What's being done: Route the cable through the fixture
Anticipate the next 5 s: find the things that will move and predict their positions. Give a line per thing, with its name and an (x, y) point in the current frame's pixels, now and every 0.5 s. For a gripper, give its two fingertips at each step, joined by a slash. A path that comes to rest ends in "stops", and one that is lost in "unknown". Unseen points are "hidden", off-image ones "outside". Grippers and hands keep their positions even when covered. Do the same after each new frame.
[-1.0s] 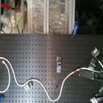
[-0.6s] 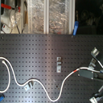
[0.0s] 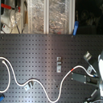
robot gripper: (96, 76)/(96, 77) (94, 77)/(93, 79) (92, 80)/(91, 82) (91, 80)/(90, 82) (88, 83)/(87, 85) (88, 83)/(87, 85) (89, 82)/(88, 84) (89, 79)/(88, 81) (89, 76)/(88, 78) (89, 73)/(88, 74) (84, 69)/(84, 71)

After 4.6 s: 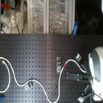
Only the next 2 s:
robot gripper: (89, 72)/(88, 74) (83, 69)/(82, 71) (77, 67)/(77, 69) (72, 68)/(72, 70) (71, 69)/(71, 71)

